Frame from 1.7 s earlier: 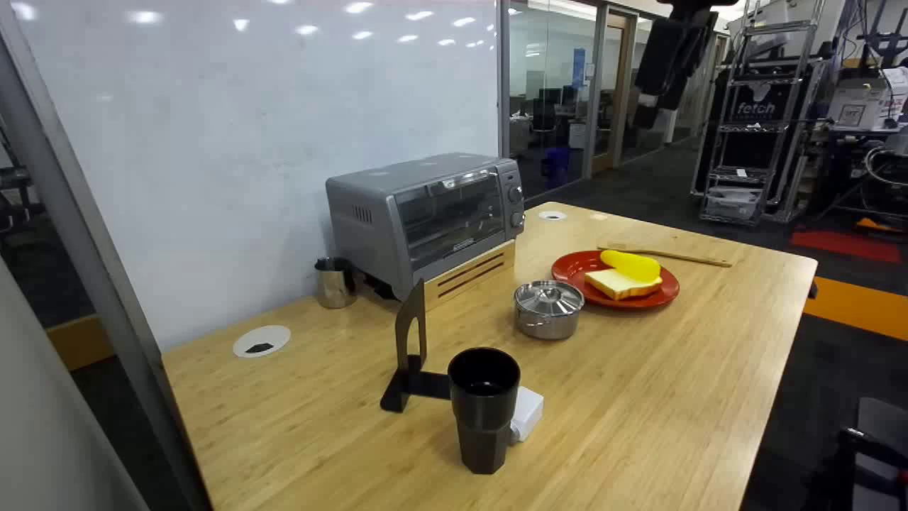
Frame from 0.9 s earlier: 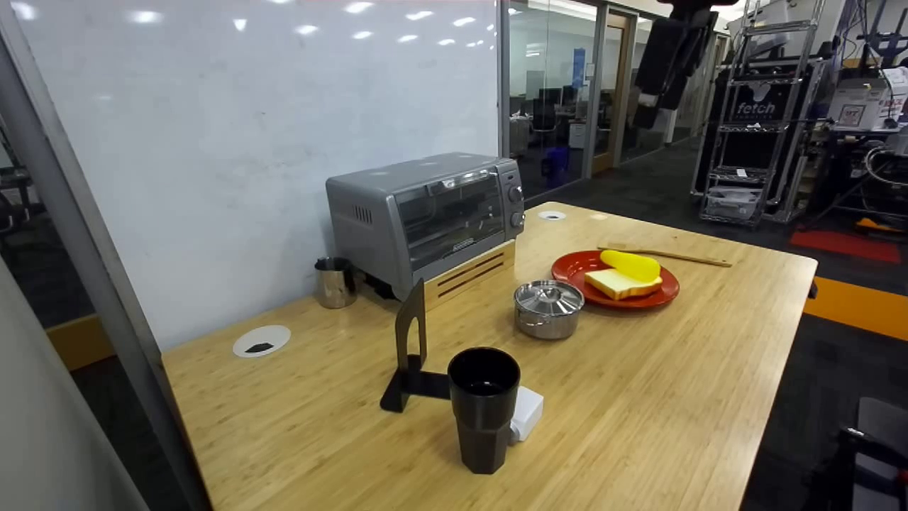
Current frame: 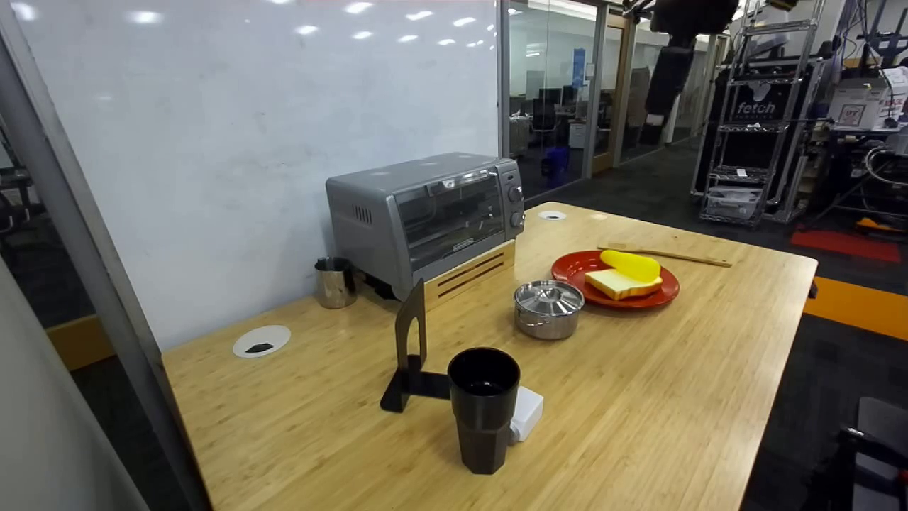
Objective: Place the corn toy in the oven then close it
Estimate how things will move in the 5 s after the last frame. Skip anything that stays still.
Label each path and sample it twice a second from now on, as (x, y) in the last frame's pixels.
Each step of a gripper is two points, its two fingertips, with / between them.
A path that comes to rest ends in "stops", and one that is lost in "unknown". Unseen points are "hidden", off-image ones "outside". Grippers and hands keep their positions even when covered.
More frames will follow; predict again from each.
gripper: (655, 123)/(647, 141) (619, 147)/(634, 168) (553, 147)/(573, 175) (505, 127)/(524, 164) (505, 127)/(524, 164) (499, 141)/(520, 177) (488, 160)/(513, 193) (474, 162)/(500, 194) (467, 173)/(494, 203) (472, 181)/(503, 207) (478, 177)/(511, 201)

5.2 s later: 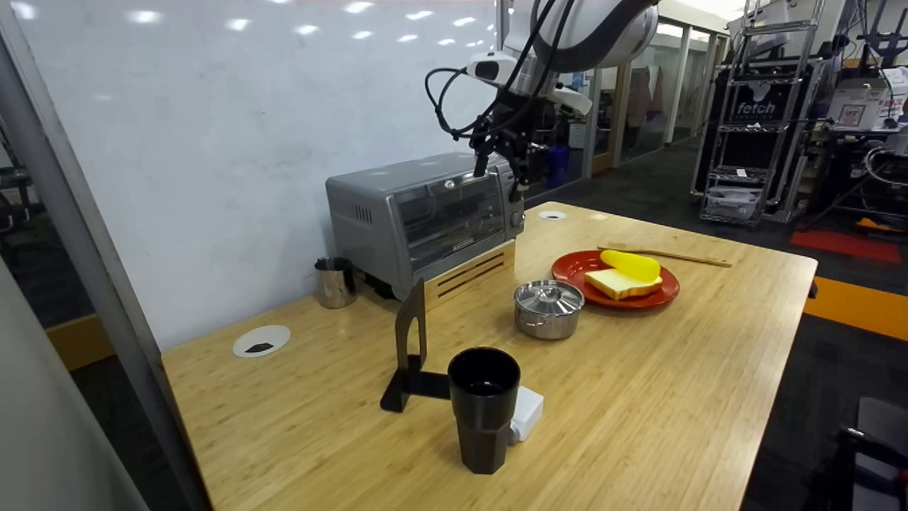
glass oven door: (453, 219) (453, 219) (453, 219) (453, 219) (456, 220) (460, 223) (467, 231) (474, 240) (484, 255) (493, 269) (498, 275)
steel pot lid: (549, 297) (549, 297) (549, 297) (549, 297) (549, 297) (549, 297) (549, 297) (570, 310) (632, 348) (693, 387) (722, 405)
gripper: (480, 175)/(513, 199) (480, 163)/(510, 188) (473, 169)/(501, 193) (456, 168)/(483, 193) (466, 187)/(496, 207) (479, 206)/(512, 223) (487, 218)/(525, 233) (498, 214)/(541, 230) (504, 187)/(548, 205) (549, 145)/(583, 164) (588, 141)/(602, 164)

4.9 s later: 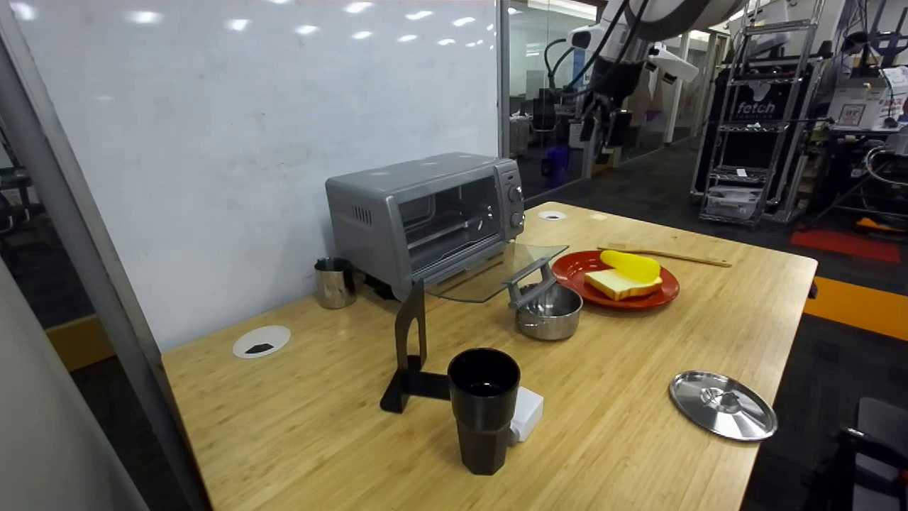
yellow corn toy: (631, 264) (631, 264) (631, 264) (631, 264) (631, 264) (631, 264) (631, 264) (621, 265) (597, 239) (567, 207) (554, 214)
gripper: (585, 139)/(601, 160) (606, 169)/(606, 192) (600, 163)/(600, 185) (625, 194)/(619, 216) (638, 223)/(624, 244) (632, 237)/(612, 256) (631, 258)/(609, 274) (620, 265)/(609, 273) (597, 241)/(592, 249) (561, 204)/(561, 214) (546, 214)/(552, 225)

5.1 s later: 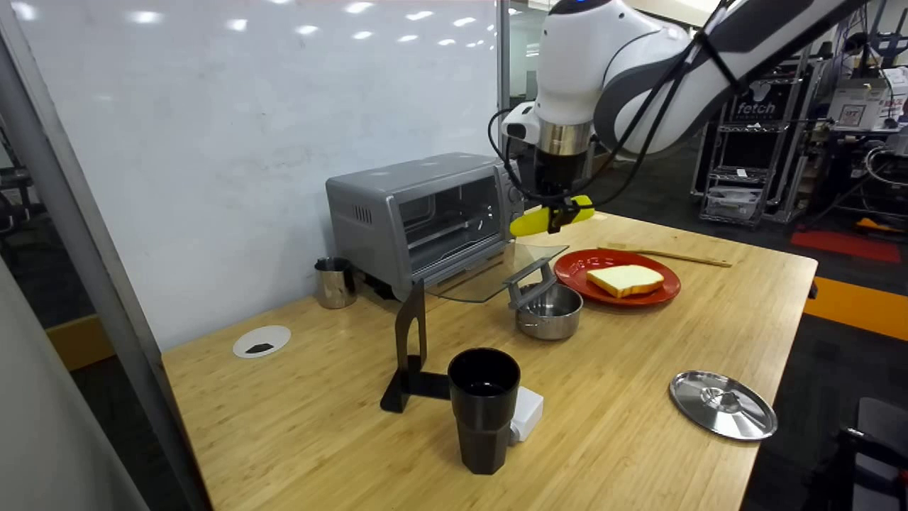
yellow corn toy: (553, 216) (546, 230) (525, 214) (505, 204) (491, 198) (485, 201) (480, 203) (473, 204) (470, 210) stops
gripper: (546, 217)/(552, 229) (537, 231)/(548, 242) (514, 209)/(526, 219) (490, 182)/(499, 194) (488, 196)/(495, 208) (479, 195)/(486, 207) (475, 197)/(483, 210) (468, 197)/(475, 210) (465, 202)/(471, 215) stops

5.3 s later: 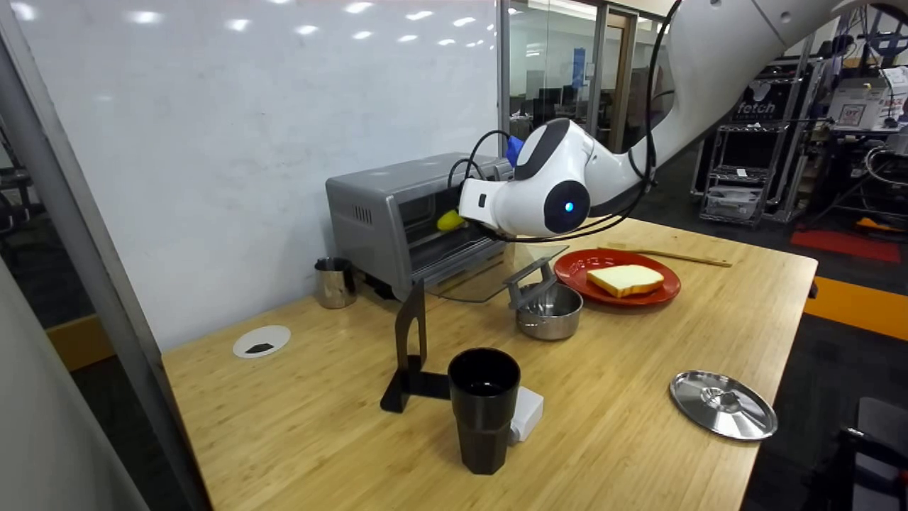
yellow corn toy: (467, 213) (461, 224) (456, 234) stops
gripper: (460, 203)/(470, 219) (460, 198)/(481, 230) (460, 197)/(481, 229) (464, 191)/(483, 227) (475, 188)/(494, 227) (500, 207)/(522, 247) (527, 245)/(558, 284) (526, 225)/(563, 261) (546, 219)/(585, 250) (550, 216)/(587, 248) (543, 227)/(577, 261)

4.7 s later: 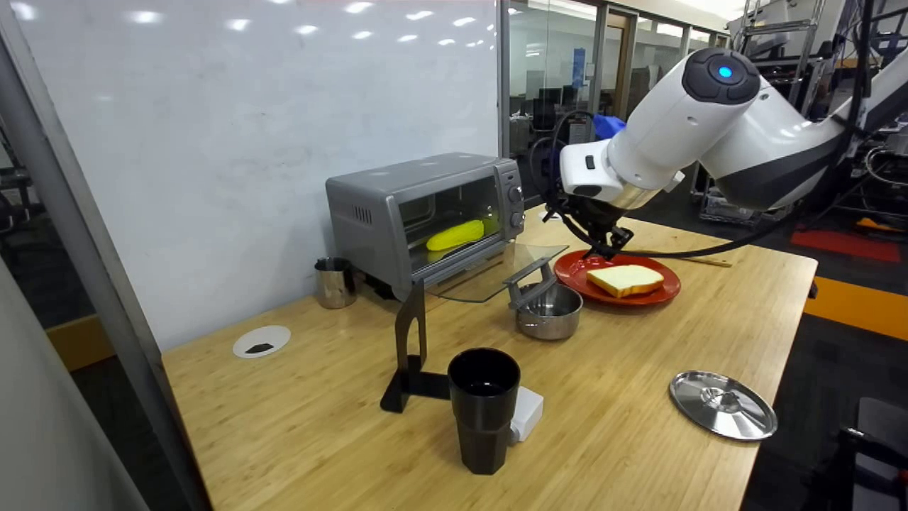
gripper: (547, 220)/(583, 254) (538, 231)/(572, 266) (531, 235)/(562, 270) (526, 234)/(557, 270) (522, 234)/(552, 271) (520, 235)/(549, 272) (519, 234)/(548, 271) stops

